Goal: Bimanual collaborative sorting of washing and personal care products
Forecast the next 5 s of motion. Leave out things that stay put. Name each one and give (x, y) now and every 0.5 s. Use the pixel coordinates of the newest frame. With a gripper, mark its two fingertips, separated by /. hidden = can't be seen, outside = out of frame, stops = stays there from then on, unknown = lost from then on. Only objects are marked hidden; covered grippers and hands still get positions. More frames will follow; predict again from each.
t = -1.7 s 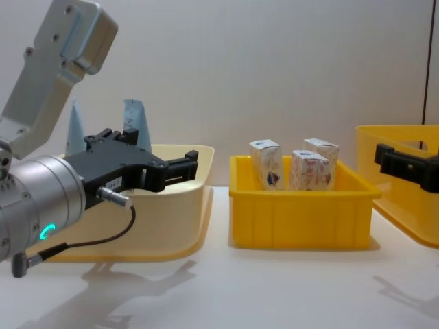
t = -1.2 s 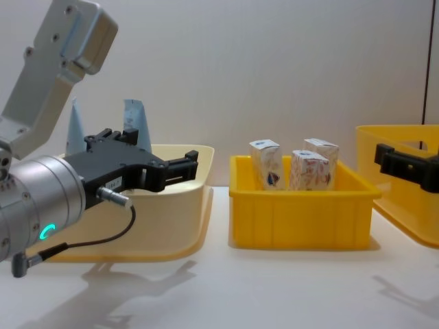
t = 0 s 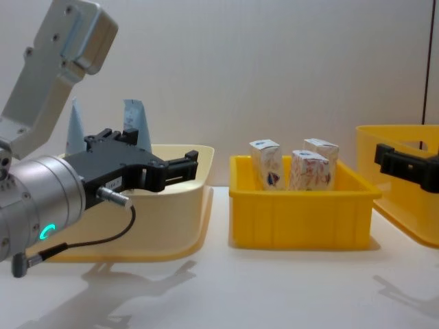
left gripper: (133, 136)/(193, 160) (133, 136)/(193, 160) (133, 136)/(193, 160) (133, 136)/(193, 160) (133, 136)/(193, 160) (133, 136)/(193, 160) (133, 136)/(193, 160) (129, 137)/(189, 159) (126, 138)/(184, 157) (124, 141)/(181, 158) (122, 147)/(176, 162)

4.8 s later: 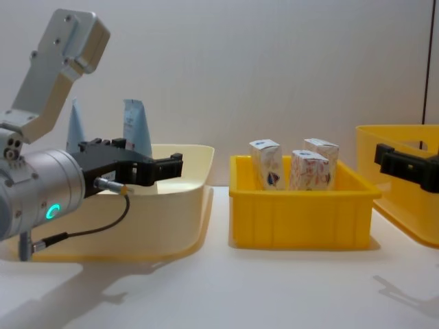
blue and white tube with red logo: (139, 161) (141, 161) (144, 161) (148, 161) (151, 149) (163, 109) (197, 86) (240, 84) (283, 82) (303, 82) (307, 83)
left gripper: (121, 145)/(178, 162) (124, 149)/(174, 163) (127, 153)/(171, 163) (135, 157)/(165, 163) (141, 146)/(162, 150) (156, 106)/(175, 108) (193, 83)/(210, 84) (238, 81)/(254, 81) (282, 79)/(298, 79) (302, 79)/(318, 78) (306, 80)/(323, 79)
right gripper: (379, 154)/(438, 147) (379, 154)/(438, 147) (379, 154)/(438, 147) (379, 154)/(438, 147) (379, 154)/(438, 147) (379, 154)/(438, 147) (378, 153)/(438, 146) (377, 153)/(436, 145) (376, 152)/(435, 144) (361, 150)/(417, 138) (339, 147)/(388, 127)

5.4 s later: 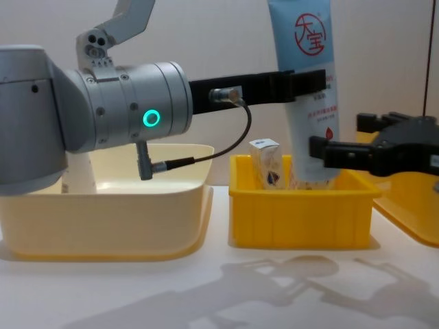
blue and white tube with red logo: (309, 83) (309, 84) (309, 88) (316, 90) (360, 70) (414, 44) hidden hidden hidden hidden hidden
left gripper: (308, 80)/(324, 80) (308, 80)/(324, 80) (307, 80)/(326, 79) (294, 81)/(338, 78) (287, 82)/(343, 78) (283, 82)/(345, 78) stops
right gripper: (312, 147)/(359, 123) (278, 149)/(326, 125) (266, 147)/(297, 131) (277, 144)/(300, 132) (325, 124)/(348, 116) (381, 100)/(407, 96) outside outside outside outside outside

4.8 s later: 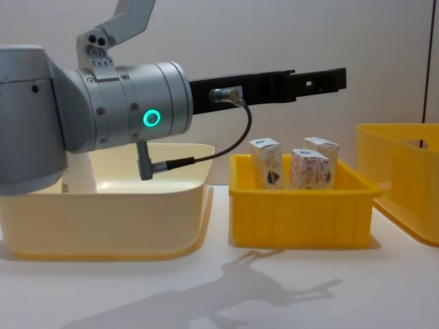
left gripper: (283, 82)/(345, 78) (283, 82)/(345, 78) (283, 82)/(345, 78) (283, 82)/(345, 78) (283, 82)/(345, 78) (275, 86)/(337, 84) (257, 96)/(317, 100) (238, 107)/(296, 115) (198, 120)/(256, 135) (144, 134)/(203, 157) (133, 136)/(193, 160)
right gripper: outside outside (436, 143)/(438, 142) (436, 140)/(438, 139) (436, 118)/(438, 117) (435, 86)/(438, 85) (429, 71)/(438, 71) (423, 56)/(438, 57) (412, 72)/(438, 72) (397, 110)/(438, 106) (380, 149)/(438, 143)

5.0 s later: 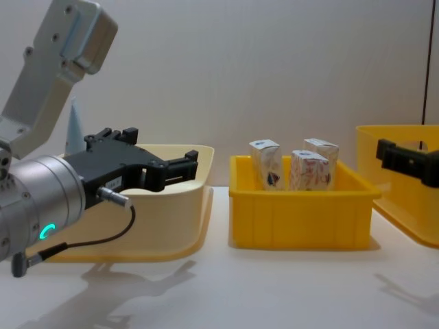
pink patterned soap box: (308, 189) (308, 189) (308, 189) (308, 189) (308, 189) (308, 189) (305, 188) (308, 163) (326, 115) (369, 53) hidden
right gripper: (380, 149)/(438, 143) (379, 152)/(438, 145) (369, 149)/(431, 143) (342, 142)/(402, 136) (309, 148)/(366, 141) (287, 161)/(339, 155) (283, 168)/(317, 164) (292, 143)/(316, 141) (312, 94)/(337, 92) (357, 30)/(383, 30) outside

